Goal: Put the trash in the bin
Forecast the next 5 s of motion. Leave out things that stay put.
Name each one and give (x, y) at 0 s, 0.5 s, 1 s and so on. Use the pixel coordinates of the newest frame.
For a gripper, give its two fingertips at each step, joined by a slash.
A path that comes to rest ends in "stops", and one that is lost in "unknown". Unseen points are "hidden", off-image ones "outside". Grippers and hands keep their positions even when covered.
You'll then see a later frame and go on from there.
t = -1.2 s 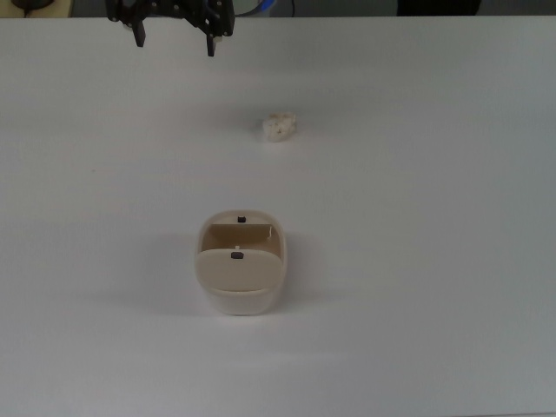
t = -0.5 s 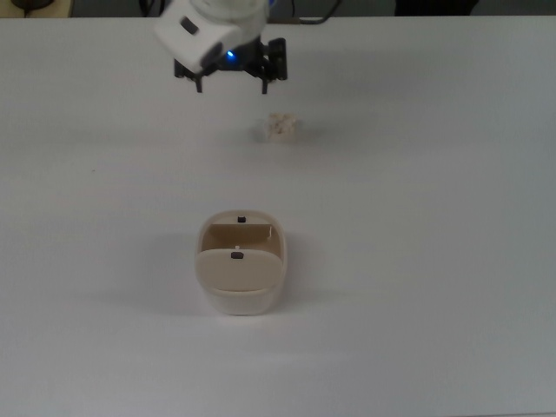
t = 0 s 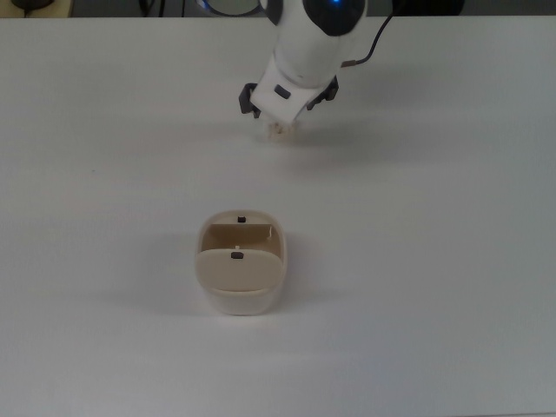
crumpled white paper: (280, 127) (280, 127) (280, 127) (280, 127) (266, 166) (266, 209) (251, 221) (248, 261) (249, 276) stops
small cream lidded bin: (242, 262) (242, 262) (242, 262) (242, 262) (242, 262) (239, 276) (237, 283) stops
gripper: (259, 114)/(308, 107) (265, 126)/(307, 116) (263, 128)/(297, 118) (271, 127)/(283, 123) (260, 157)/(270, 155) (262, 206)/(273, 205) (239, 208)/(250, 207) (239, 249)/(255, 248) (213, 232)/(263, 231) (176, 128)/(240, 132) (156, 62)/(223, 66)

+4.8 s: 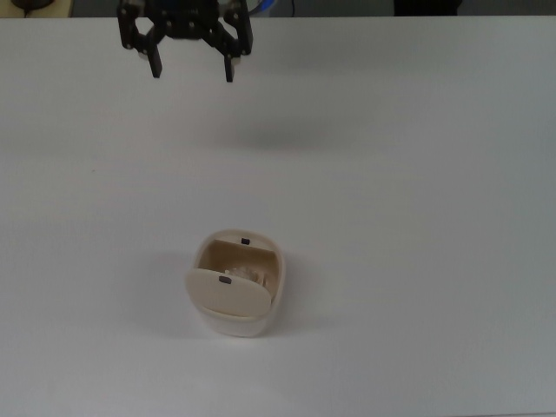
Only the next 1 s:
gripper: (162, 77)/(228, 81) (155, 59)/(222, 64) (146, 47)/(211, 55)

